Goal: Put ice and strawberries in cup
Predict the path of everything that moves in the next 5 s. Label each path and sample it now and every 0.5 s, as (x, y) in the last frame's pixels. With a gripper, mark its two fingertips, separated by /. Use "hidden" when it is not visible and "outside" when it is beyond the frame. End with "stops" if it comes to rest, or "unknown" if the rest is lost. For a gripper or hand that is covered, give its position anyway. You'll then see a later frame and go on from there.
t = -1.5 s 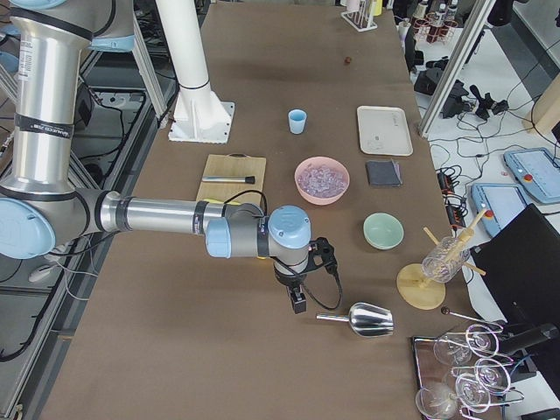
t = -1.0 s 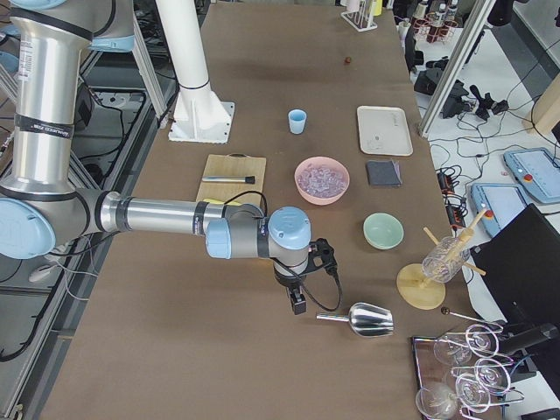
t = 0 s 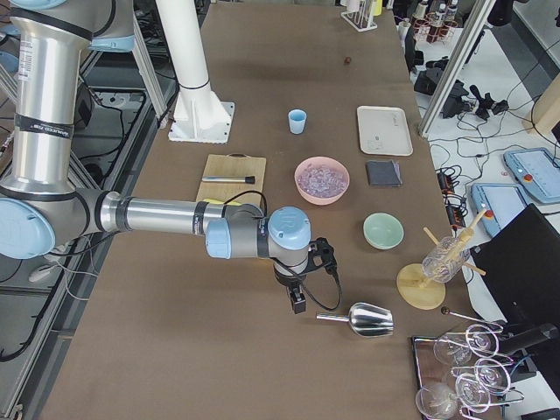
robot's right gripper: (286, 276)/(296, 306) (285, 276)/(295, 306) (285, 274)/(295, 304) (287, 265)/(297, 295) (299, 235)/(306, 262) (314, 192)/(316, 215) (314, 168)/(312, 188) (305, 166)/(307, 183) (307, 165)/(310, 180) (312, 166)/(317, 177) (314, 171)/(318, 180)

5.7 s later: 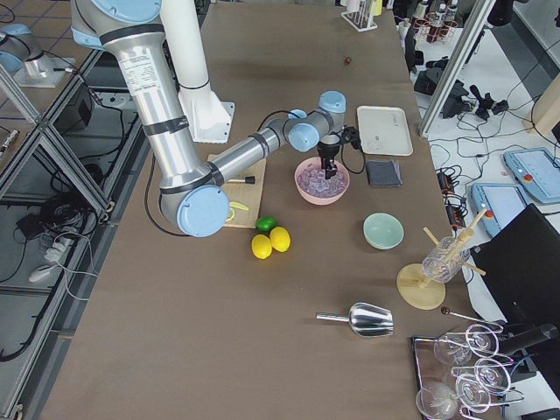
clear ice cube: (319, 189) (319, 189) (319, 189) (319, 189) (319, 189) (319, 189) (317, 188) (315, 187) (316, 178) (317, 169) (308, 127)
robot's right gripper: (324, 169)/(328, 178) (322, 170)/(325, 180) (319, 170)/(322, 180) (315, 172)/(322, 185) (313, 172)/(322, 187) (311, 177)/(318, 190) (309, 180)/(316, 192) (310, 182)/(315, 190) (311, 174)/(316, 182) (315, 150)/(320, 159) (307, 115)/(310, 124)

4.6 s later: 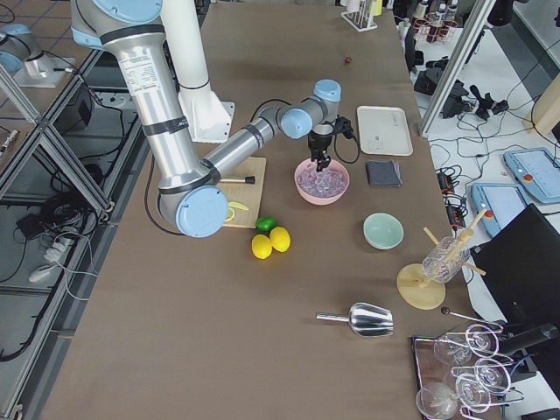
clear ice cube: (317, 168) (306, 121) hidden hidden hidden hidden hidden hidden hidden hidden hidden
robot's right gripper: (316, 145)/(320, 154) (305, 112)/(308, 120) (292, 103)/(293, 111) (292, 104)/(293, 112) (292, 105)/(294, 114) (296, 102)/(298, 113) (309, 123)/(312, 134) (308, 153)/(316, 163) (306, 167)/(315, 178) (306, 177)/(316, 186) (305, 180)/(315, 189)

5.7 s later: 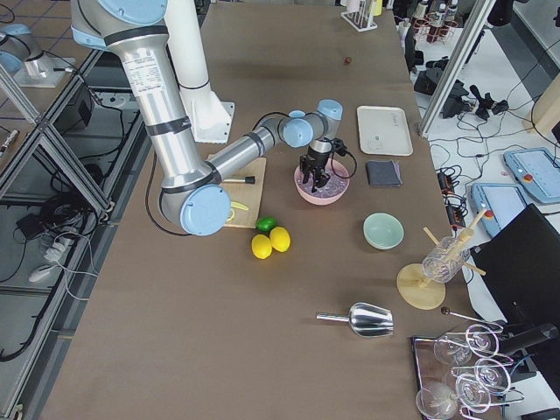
clear ice cube: (310, 187) (310, 186) (311, 181) (308, 146) (301, 119) hidden hidden hidden hidden hidden hidden
robot's left gripper: outside outside outside outside outside outside outside outside outside (318, 7)/(314, 14) (339, 33)/(334, 42)
robot's right gripper: (305, 183)/(313, 191) (306, 186)/(311, 190) (311, 173)/(315, 178) (305, 132)/(308, 137) (299, 111)/(300, 115) (298, 111)/(299, 116) (298, 105)/(301, 117) (313, 114)/(318, 131) (327, 162)/(337, 181) (322, 201)/(333, 223) (319, 207)/(330, 229)

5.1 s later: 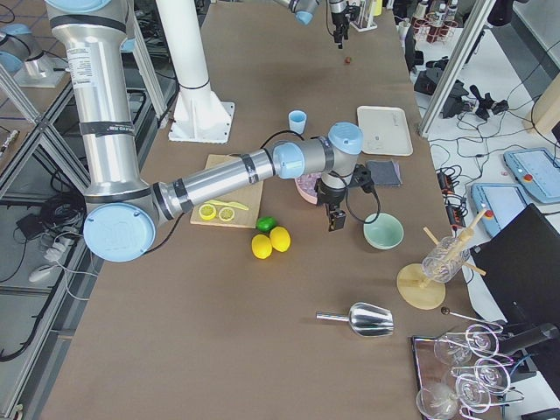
red strawberry: (347, 60) (347, 60) (347, 60) (347, 60) (347, 60) (347, 60) (349, 53) (344, 55) (325, 75) (307, 95) (295, 111)
robot's left gripper: (343, 38)/(337, 47) (347, 51)/(341, 59) (349, 52)/(342, 60) (348, 54)/(343, 61) (348, 55)/(344, 61) (348, 57)/(344, 61) (348, 55)/(346, 58) (344, 48)/(343, 50) (305, 69)/(305, 72) (290, 99)/(290, 103) (292, 107)/(292, 111)

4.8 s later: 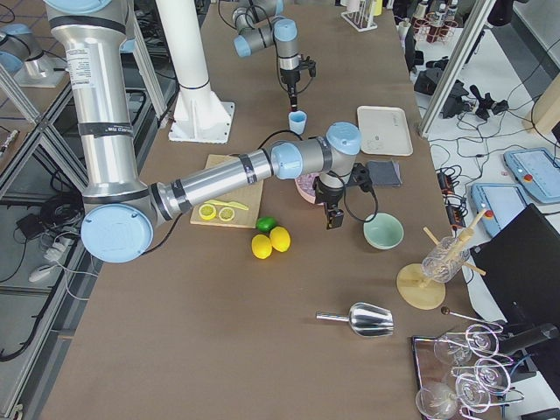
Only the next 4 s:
robot's left gripper: (291, 107)/(291, 111) (293, 107)/(293, 111) (298, 94)/(298, 104) (327, 39)/(323, 51) outside outside outside stops
robot's right gripper: (318, 204)/(329, 227) (317, 205)/(327, 228) (316, 206)/(327, 229) (314, 213)/(323, 238) (312, 236)/(322, 263) (309, 247)/(317, 275) (305, 252)/(314, 280) (303, 255)/(311, 284) (302, 256)/(309, 285)

